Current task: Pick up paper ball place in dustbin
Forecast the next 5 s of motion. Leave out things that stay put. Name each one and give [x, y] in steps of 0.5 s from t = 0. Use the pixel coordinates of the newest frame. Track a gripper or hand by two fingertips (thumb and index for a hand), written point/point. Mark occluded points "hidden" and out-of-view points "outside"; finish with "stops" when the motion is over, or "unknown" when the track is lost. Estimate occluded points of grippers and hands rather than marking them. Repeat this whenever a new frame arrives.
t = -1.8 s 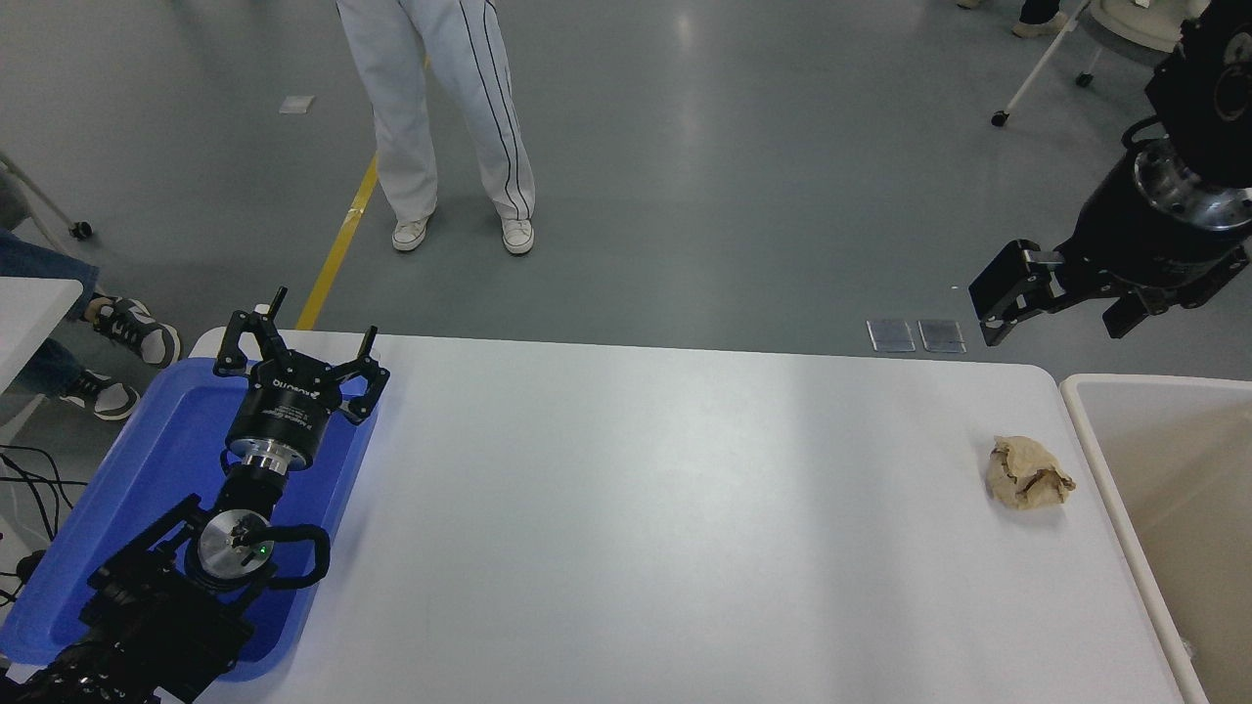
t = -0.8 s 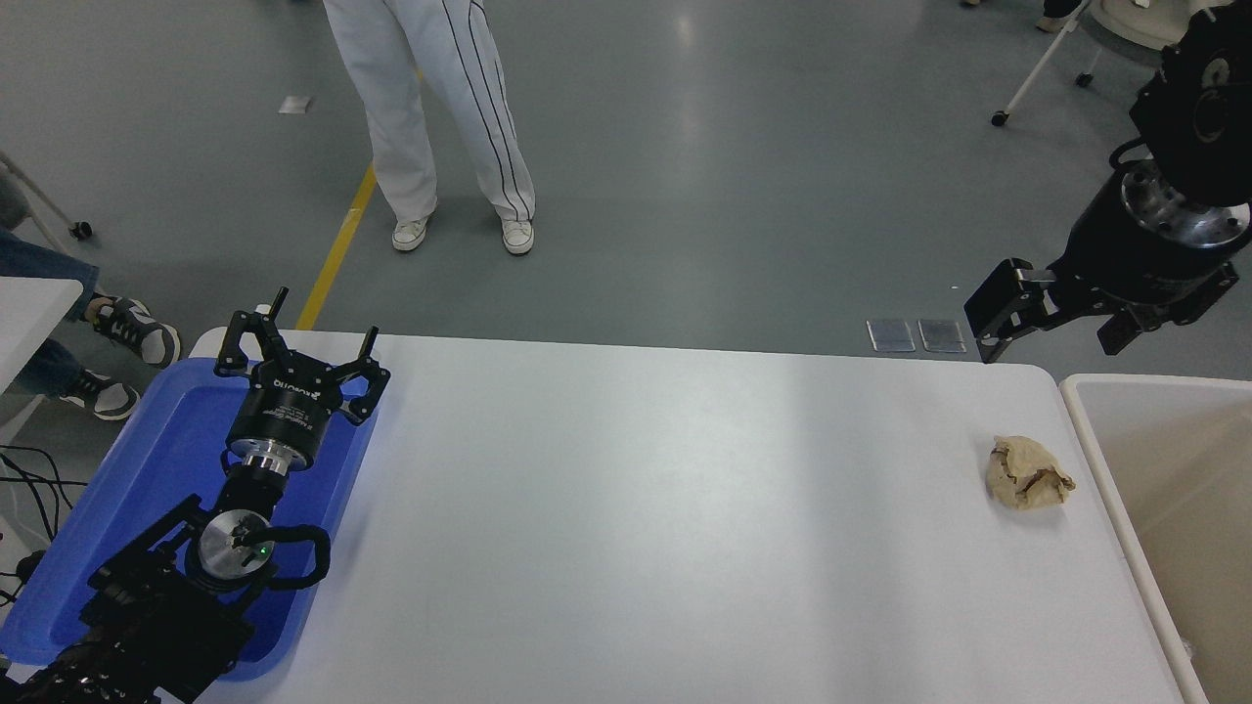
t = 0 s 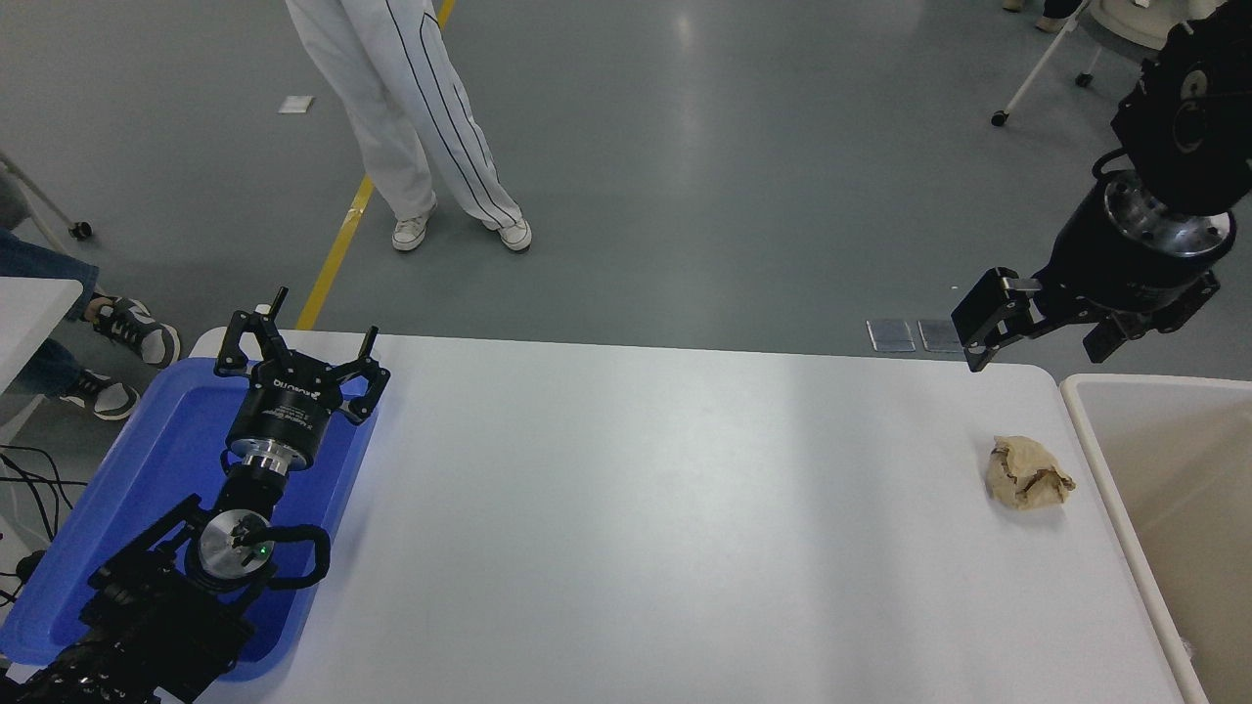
robot's right gripper: [979, 359]/[1090, 351] [971, 378]/[1080, 371] [984, 411]/[1092, 405] [996, 376]/[1099, 371] [1005, 367]/[1101, 366] [1012, 404]/[1102, 405] [1005, 415]/[1091, 419] [988, 402]/[1068, 415] [1015, 403]/[1095, 420] [1002, 435]/[1079, 453] [1002, 441]/[1079, 458]

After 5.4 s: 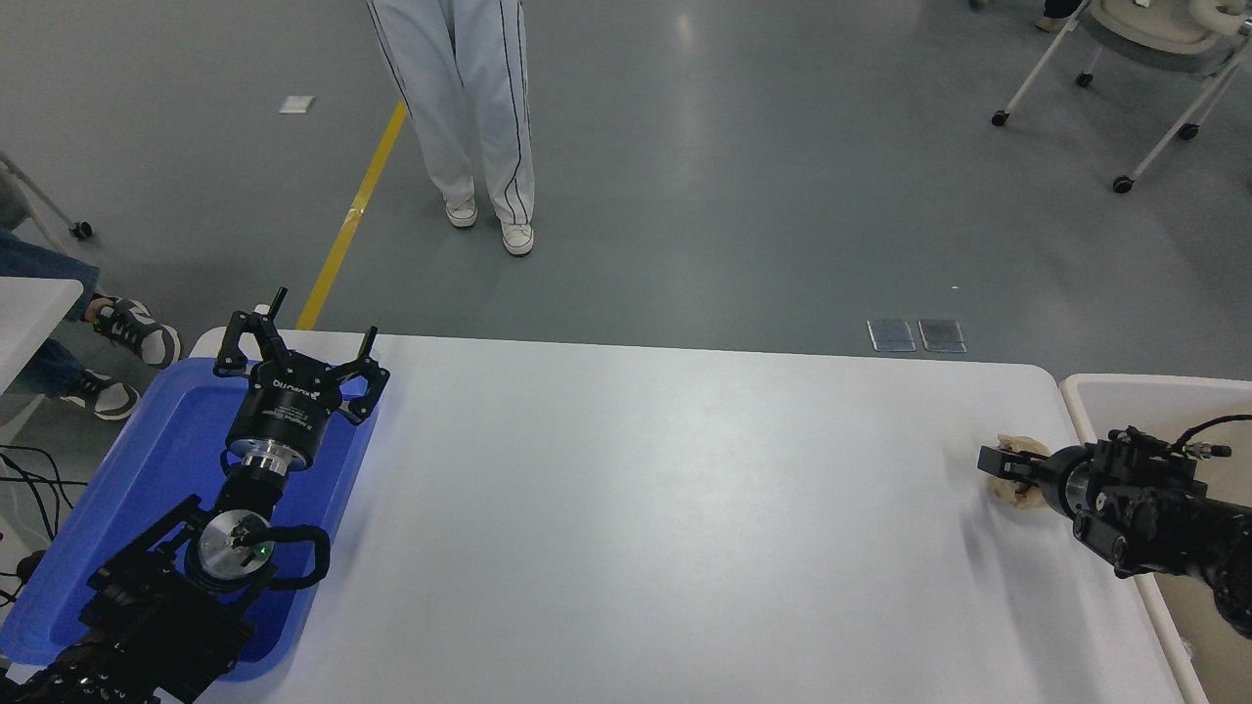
crumpled brown paper ball: [1027, 473] [1023, 471] [1015, 473] [1008, 469] [1036, 459] [1077, 482] [1110, 456] [1131, 391] [1165, 365] [1199, 366] hidden
robot's right gripper: [1000, 453]/[1077, 470] [1004, 460]/[1061, 473] [1010, 482]/[1010, 482] [1007, 471]/[1007, 471] [1035, 467]/[1035, 467] [1077, 481]/[1077, 481] [1112, 460]/[1112, 460] [1129, 387]/[1129, 387] [1147, 360]/[1147, 360] [1235, 369]/[1235, 369] outside

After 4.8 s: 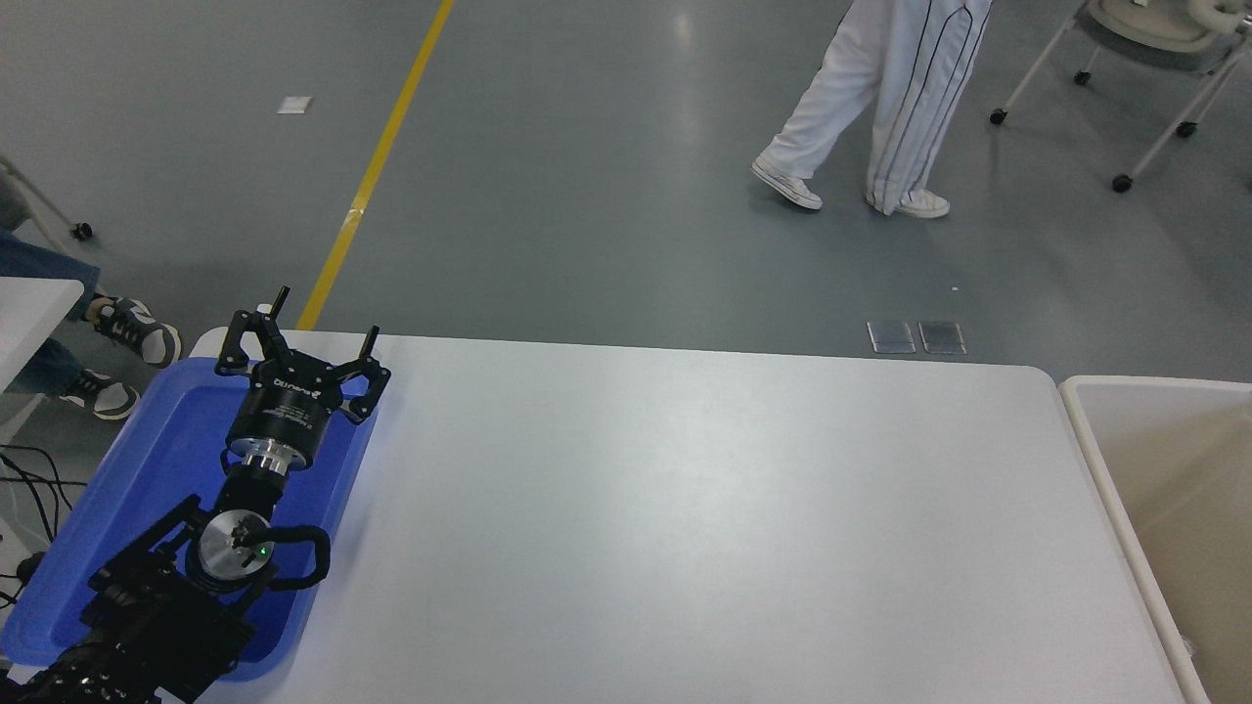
human hand: outside outside outside outside outside outside outside [1195, 131]/[1182, 139] [1193, 184]/[1178, 198] [1217, 244]/[1203, 255] outside
robot's right gripper: outside outside outside outside outside outside outside outside outside [1178, 322]/[1136, 390] [1097, 310]/[1031, 363]

